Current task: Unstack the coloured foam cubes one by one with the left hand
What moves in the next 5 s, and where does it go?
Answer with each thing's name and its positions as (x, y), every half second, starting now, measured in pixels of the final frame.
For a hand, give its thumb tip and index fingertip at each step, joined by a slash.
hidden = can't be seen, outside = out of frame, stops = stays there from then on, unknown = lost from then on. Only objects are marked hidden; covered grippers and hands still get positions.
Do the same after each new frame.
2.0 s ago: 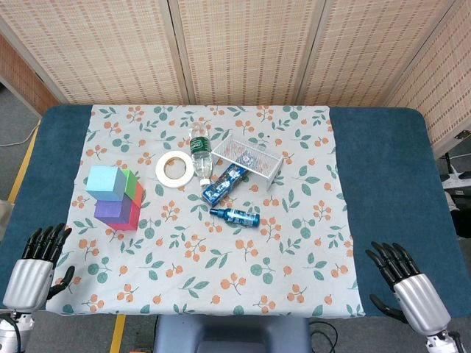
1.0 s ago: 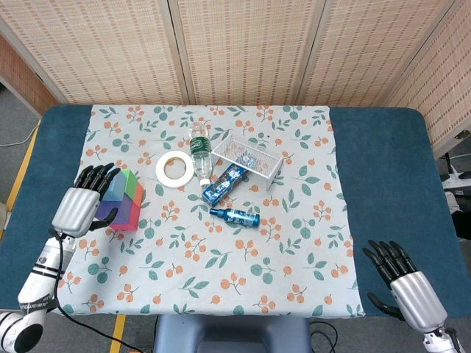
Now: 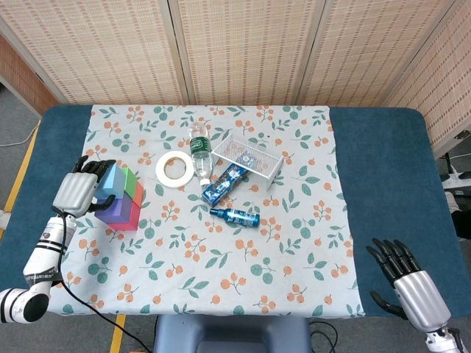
light blue foam cube: (105, 182) (101, 176) (72, 242) (96, 266) (107, 269) stops
purple foam cube: (113, 207) (113, 207) (113, 207) (113, 207) (113, 207) (113, 207) (113, 207) (128, 207) (162, 213) (170, 215) (170, 215)
pink foam cube: (124, 215) (124, 215) (124, 215) (124, 215) (124, 215) (124, 215) (124, 215) (128, 215) (142, 216) (146, 216) (146, 216)
left robot hand: (113, 196)/(116, 161) (107, 192)/(108, 157) (75, 260)/(79, 224) (97, 281)/(103, 247) (98, 279)/(102, 242) (83, 257)/(81, 220) (85, 238)/(85, 207) (107, 230)/(112, 201) (143, 232)/(151, 200) (162, 238)/(174, 202) (163, 229)/(173, 194)
right robot hand: (372, 292)/(366, 247) (371, 294)/(366, 249) (365, 299)/(358, 253) stops

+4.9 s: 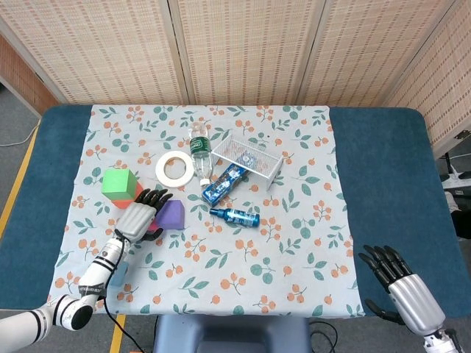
purple foam cube: (170, 215) (171, 214) (178, 210) (146, 215) (96, 229) (90, 235) stops
green foam cube: (119, 184) (119, 184) (119, 184) (119, 184) (119, 184) (119, 184) (119, 184) (119, 184) (122, 183) (130, 173) (141, 165)
left robot hand: (162, 229)/(172, 195) (169, 227)/(178, 192) (177, 224)/(184, 188) (145, 229)/(150, 191) (97, 243)/(98, 205) (90, 240)/(88, 202) (86, 213)/(77, 174) (117, 203)/(115, 165) (126, 197)/(124, 159) (135, 187)/(132, 148) (146, 174)/(143, 137)

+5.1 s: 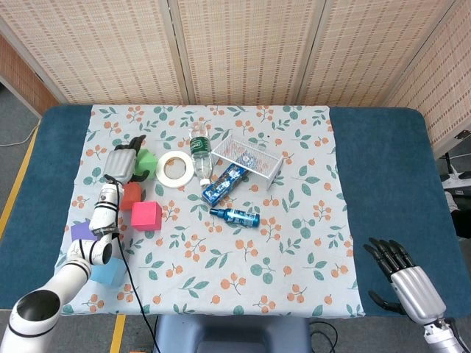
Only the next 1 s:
left robot hand: (148, 171)/(145, 135) (159, 173)/(157, 138) (178, 190)/(182, 152)

